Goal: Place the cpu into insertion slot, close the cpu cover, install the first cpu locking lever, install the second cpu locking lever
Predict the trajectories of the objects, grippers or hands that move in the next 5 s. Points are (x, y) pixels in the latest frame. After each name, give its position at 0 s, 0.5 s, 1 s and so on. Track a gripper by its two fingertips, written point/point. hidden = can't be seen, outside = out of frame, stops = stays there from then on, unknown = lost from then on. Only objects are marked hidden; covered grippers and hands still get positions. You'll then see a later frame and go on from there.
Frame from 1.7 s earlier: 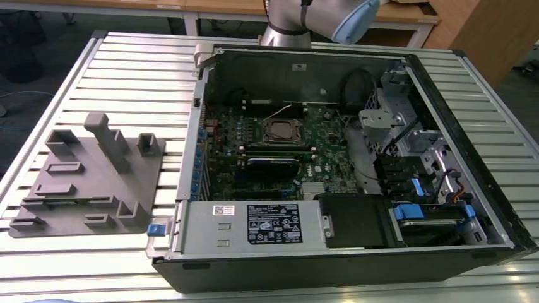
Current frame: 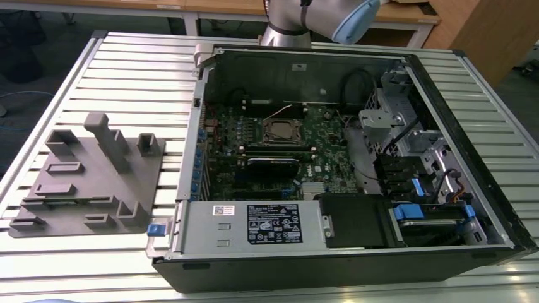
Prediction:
gripper: (307, 12)/(306, 12) (306, 14)/(306, 14) (306, 15)/(306, 15) (306, 15)/(306, 15) (306, 15)/(306, 15) (305, 16)/(304, 16) (303, 19)/(302, 19) (301, 23)/(301, 23) (301, 24)/(300, 24) (301, 24)/(300, 24) (300, 28)/(299, 28)

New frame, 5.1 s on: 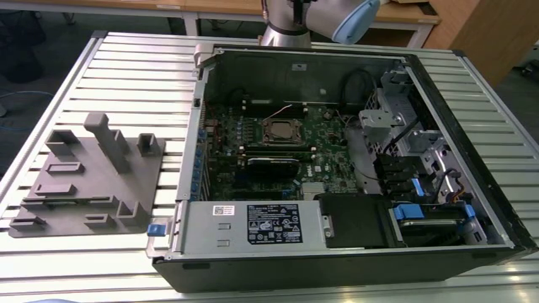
gripper: (299, 29)/(299, 29) (298, 34)/(298, 34) (296, 37)/(296, 37) (295, 41)/(295, 40) (293, 44)/(293, 44) (292, 46)/(292, 46) (292, 46)/(292, 46) (292, 49)/(292, 49) (291, 53)/(290, 53) (290, 57)/(289, 57) (290, 58)/(289, 58)

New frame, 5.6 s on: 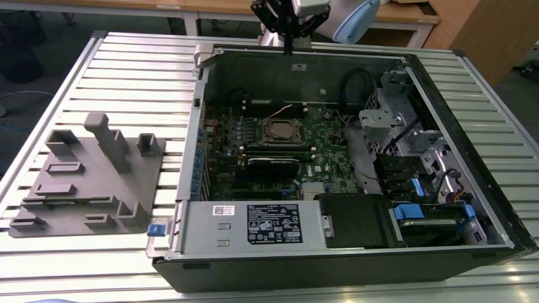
gripper: (289, 58)/(289, 58) (289, 59)/(288, 59) (288, 63)/(287, 63) (287, 67)/(286, 67) (286, 70)/(285, 69) (283, 73)/(283, 73) (282, 77)/(282, 76) (282, 80)/(281, 80) (281, 83)/(281, 83) stops

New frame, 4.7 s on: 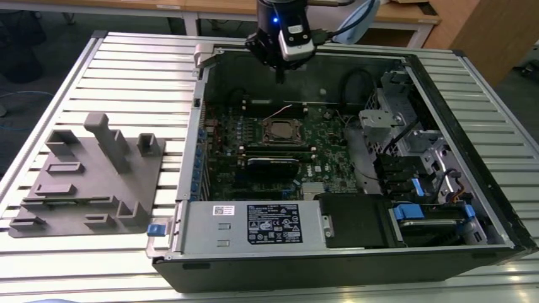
gripper: (281, 84)/(281, 84) (281, 88)/(281, 88) (281, 91)/(280, 91) (281, 91)/(280, 91) (281, 92)/(281, 92) (282, 94)/(282, 94) (281, 97)/(281, 97) (281, 99)/(281, 99) (281, 100)/(281, 100) stops

